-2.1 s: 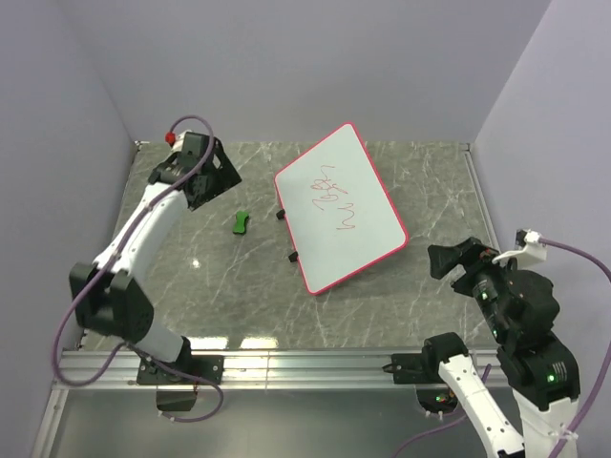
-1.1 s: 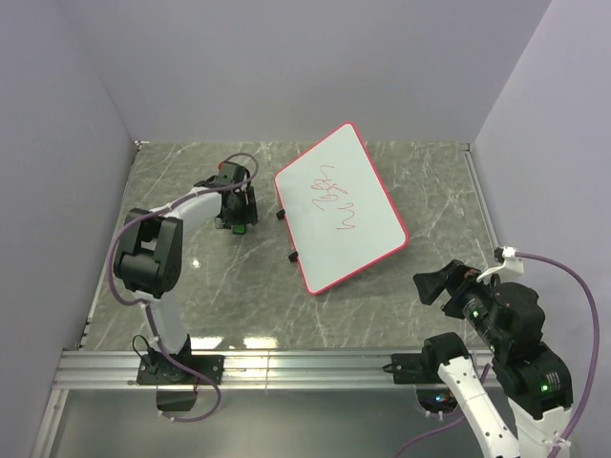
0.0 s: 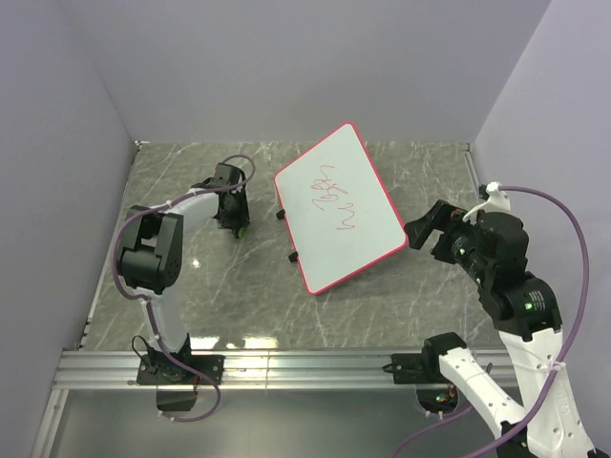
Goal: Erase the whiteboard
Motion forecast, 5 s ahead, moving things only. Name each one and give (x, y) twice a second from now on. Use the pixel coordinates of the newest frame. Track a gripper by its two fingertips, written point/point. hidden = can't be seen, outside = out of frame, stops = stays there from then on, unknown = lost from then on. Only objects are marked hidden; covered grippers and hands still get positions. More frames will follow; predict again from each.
green eraser: (241, 226) (240, 226) (240, 226) (231, 224) (228, 223) (228, 223) (228, 223) (227, 223) (227, 223) (240, 216) (282, 196)
robot's left gripper: (233, 227)/(246, 224) (220, 208)/(245, 204) (245, 213)/(261, 211) (242, 229)/(256, 226) (230, 201)/(256, 197) (213, 226)/(242, 223) (220, 226)/(238, 225) (221, 226)/(238, 224) (223, 225)/(234, 225) (229, 221)/(234, 221) (280, 194)/(286, 193)
robot's right gripper: (407, 224)/(439, 235) (407, 225)/(439, 236) (404, 228)/(435, 239) (404, 229)/(435, 240) (403, 232)/(435, 242) (403, 234)/(435, 243) (402, 234)/(434, 243) (399, 232)/(431, 241) (397, 228)/(429, 238) (388, 209)/(420, 218) (371, 177)/(397, 186)

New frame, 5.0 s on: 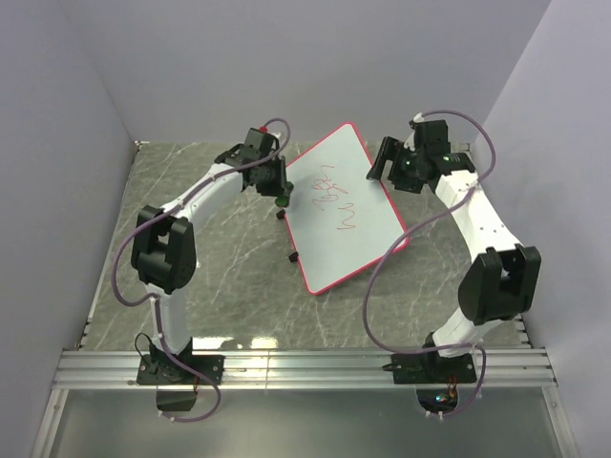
green eraser: (284, 195) (330, 212) (344, 215) (329, 224) (336, 223) (350, 213) (334, 209) (327, 203) (338, 196) (300, 199) (329, 190)
robot's left gripper: (284, 195)/(289, 194) (337, 217)/(342, 218) (344, 215)/(349, 216) (328, 226)/(333, 226) (328, 226)/(333, 226) (350, 213)/(355, 213) (307, 212)/(312, 211) (336, 202)/(341, 202) (331, 194)/(336, 194) (299, 202)/(304, 201) (353, 195)/(357, 195)
robot's right gripper: (369, 176)/(395, 185) (369, 184)/(373, 186) (364, 180)/(364, 180) (365, 181)/(366, 181) (367, 183)/(368, 183) (367, 184)/(368, 185) stops

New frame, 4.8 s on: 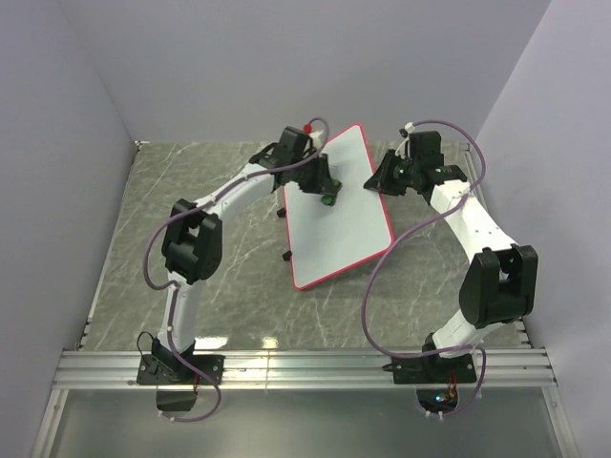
green eraser: (331, 193) (326, 186) (311, 188) (342, 188) (299, 184) (317, 187) (332, 187) (313, 179) (339, 169) (344, 168) (303, 168)
red-framed whiteboard: (336, 208) (336, 208) (335, 207) (336, 208) (335, 206) (333, 210) (328, 214) (325, 216) (324, 216) (324, 216) (309, 219)
robot's left gripper: (332, 194)/(337, 194) (326, 189)/(331, 188) (312, 190)/(317, 190) (348, 189)/(353, 189) (298, 188)/(302, 186) (320, 189)/(325, 189) (335, 188)/(340, 188) (312, 181)/(317, 180) (339, 171)/(343, 171) (345, 170)/(349, 169) (304, 173)/(309, 172)
robot's right gripper: (367, 187)/(369, 188) (367, 188)/(370, 189) (366, 186)/(369, 187) (366, 186)/(369, 188) (365, 185)/(369, 186) (363, 192)/(367, 194) (359, 203)/(363, 204) (357, 206)/(361, 207) (355, 208)/(360, 209) (354, 208)/(360, 209) (345, 206)/(351, 206)

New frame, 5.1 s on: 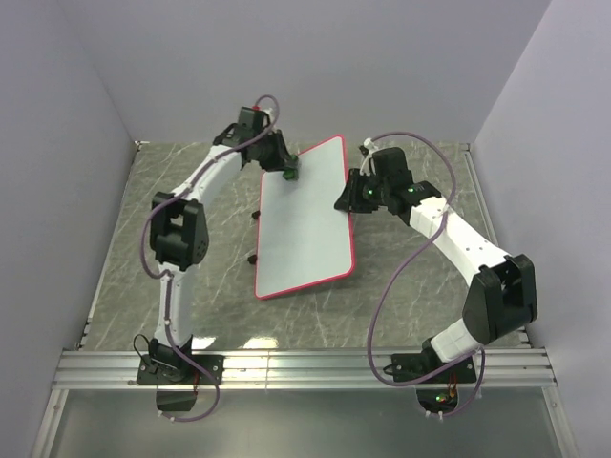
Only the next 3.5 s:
green eraser: (291, 168) (237, 184) (217, 220) (211, 244) (218, 243) stops
robot's left gripper: (289, 168)/(294, 166) (235, 192)/(240, 190) (218, 221)/(223, 219) (189, 250)/(218, 238) (197, 210)/(229, 197) (208, 220)/(239, 207) (218, 231)/(243, 219) (195, 208)/(227, 194)
robot's right gripper: (337, 208)/(342, 208) (324, 225)/(341, 225) (321, 205)/(348, 204) (347, 223)/(376, 221) (362, 261)/(388, 259) (362, 278)/(386, 275) (373, 288)/(395, 282) (381, 288)/(404, 287)

